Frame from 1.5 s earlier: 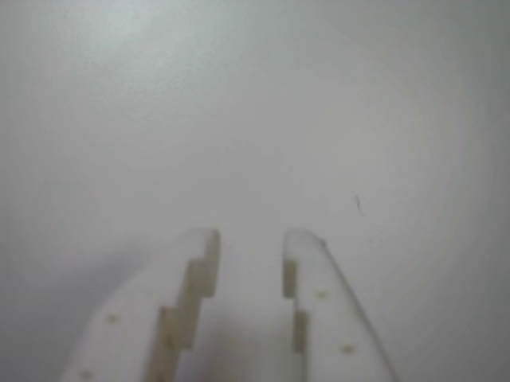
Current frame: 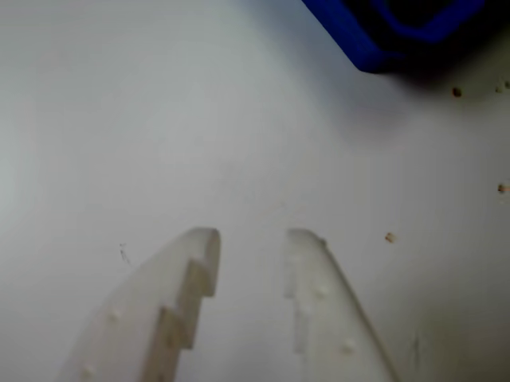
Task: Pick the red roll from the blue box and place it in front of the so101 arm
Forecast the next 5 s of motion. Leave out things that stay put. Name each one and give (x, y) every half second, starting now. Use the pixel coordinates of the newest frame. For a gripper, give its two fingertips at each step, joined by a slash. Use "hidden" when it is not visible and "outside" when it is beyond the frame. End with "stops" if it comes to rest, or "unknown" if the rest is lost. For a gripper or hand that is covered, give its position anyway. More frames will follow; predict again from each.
red tape roll: hidden hidden hidden (286, 138) (301, 202) (316, 267) (331, 294) (347, 298) stops
white robot gripper: (210, 229)/(296, 230) (167, 226)/(295, 230) (125, 223)/(294, 230) (91, 220)/(293, 230) (87, 220)/(294, 230) (83, 220)/(294, 230) (135, 223)/(294, 230) (209, 229)/(295, 230) (210, 229)/(295, 230) stops

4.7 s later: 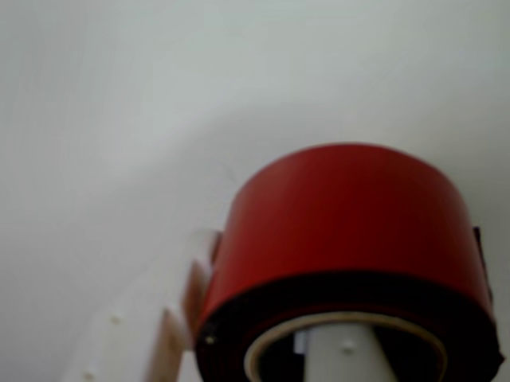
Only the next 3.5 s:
red tape roll: (347, 300) (347, 300) (347, 300) (346, 250) (322, 229) (304, 257) (300, 289) (295, 321)
white robot gripper: (213, 230)/(295, 230) (213, 230)/(295, 230) (213, 230)/(295, 230) (208, 229)/(294, 230) (203, 228)/(294, 230) stops

